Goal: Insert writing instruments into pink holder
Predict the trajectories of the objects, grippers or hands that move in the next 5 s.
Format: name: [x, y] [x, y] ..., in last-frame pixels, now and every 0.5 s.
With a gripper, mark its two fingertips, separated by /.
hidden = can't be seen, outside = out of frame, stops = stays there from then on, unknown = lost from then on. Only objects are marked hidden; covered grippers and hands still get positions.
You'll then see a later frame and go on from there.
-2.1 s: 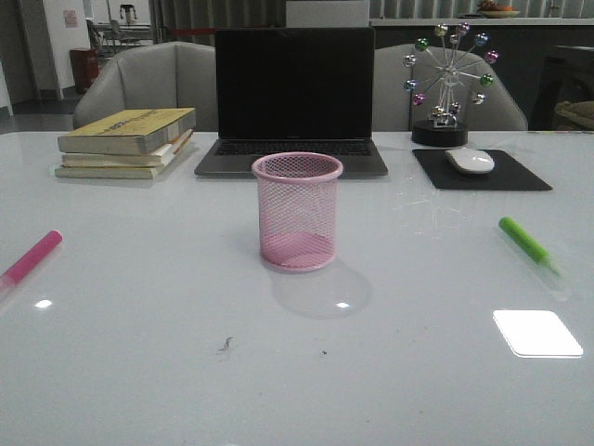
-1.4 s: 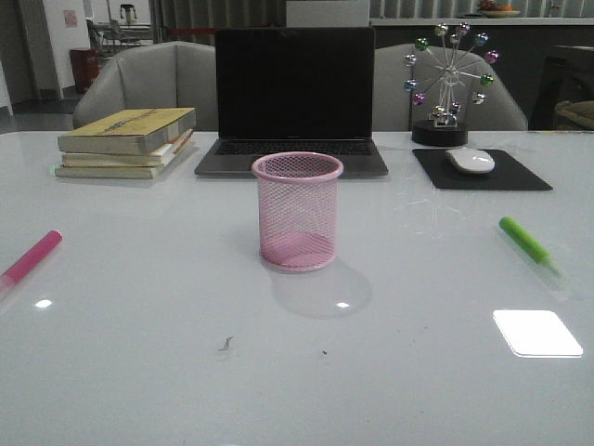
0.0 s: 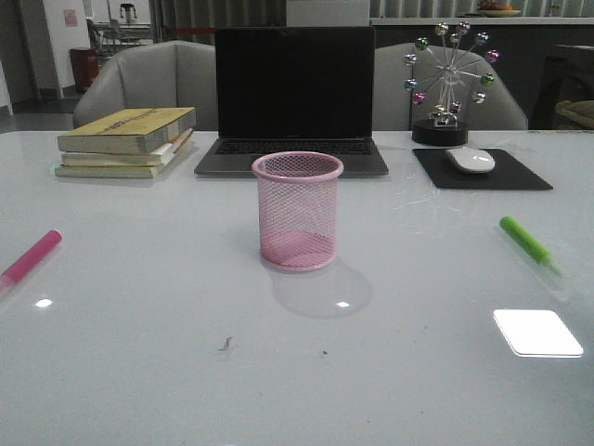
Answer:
robot's right gripper: outside outside outside outside [564, 154]/outside [520, 205]/[562, 206] [514, 234]/[554, 233] [513, 252]/[552, 249] [512, 248]/[551, 246] [515, 253]/[554, 250] [512, 266]/[551, 265]

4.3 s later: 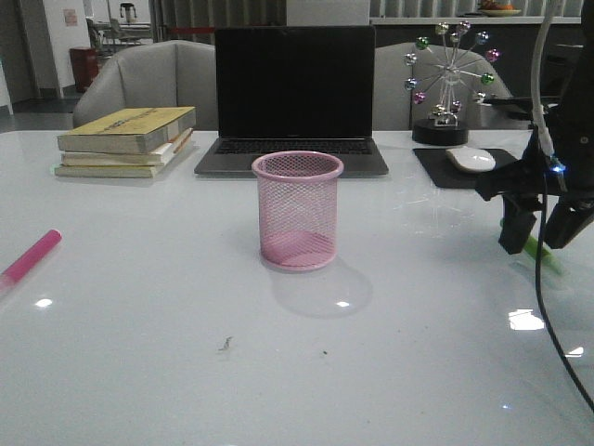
green highlighter pen: [533, 247] [530, 247] [528, 246] [528, 225] [528, 140] [514, 7] hidden [329, 24] [308, 66] [290, 104] [291, 123]
robot's right gripper: [515, 253]/[554, 250] [517, 266]/[556, 263] [517, 266]/[545, 265] [518, 264]/[544, 263] [519, 136]/[545, 135] outside outside [305, 28]/[330, 28] [274, 74]/[298, 72] [282, 116]/[305, 113] [283, 122]/[306, 119]

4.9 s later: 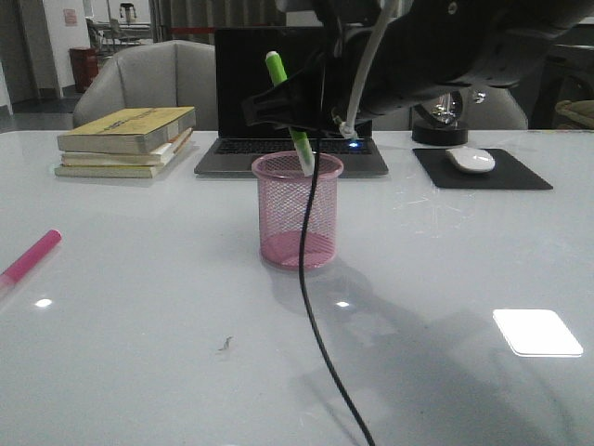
green highlighter pen: [291, 113] [297, 192] stops
robot's right gripper: [283, 122]/[306, 119] [281, 137]/[310, 133] [282, 102]/[314, 98] outside outside outside outside stops

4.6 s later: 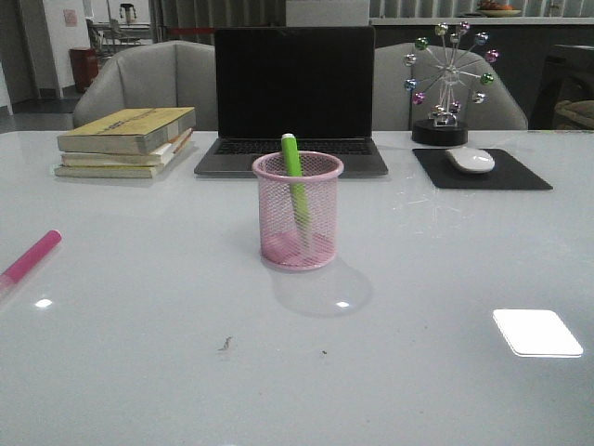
robot's left gripper: outside outside outside outside/[1, 189] outside/[11, 226] outside/[16, 253] outside/[15, 256] outside/[13, 287] outside/[12, 287] outside/[11, 288] outside/[4, 309]

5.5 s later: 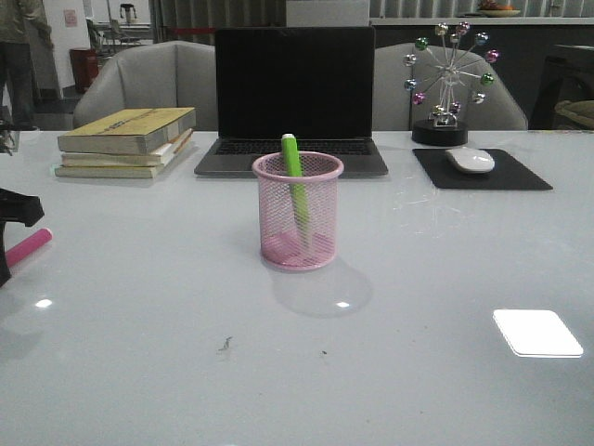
green highlighter pen: [299, 195] [299, 195] [299, 195] [299, 195] [299, 195] [296, 193] [293, 189] [290, 187] stops
pink highlighter pen: [14, 256] [44, 252] [120, 117] [231, 24] [304, 67] [312, 118] [307, 162] [303, 197] stops
robot's left gripper: outside [10, 287]/[30, 285] [101, 141]/[118, 140] [228, 33]/[246, 32] [300, 99]/[319, 100] [304, 125]/[323, 127] [300, 156]/[327, 159] [299, 111]/[328, 113] outside outside outside

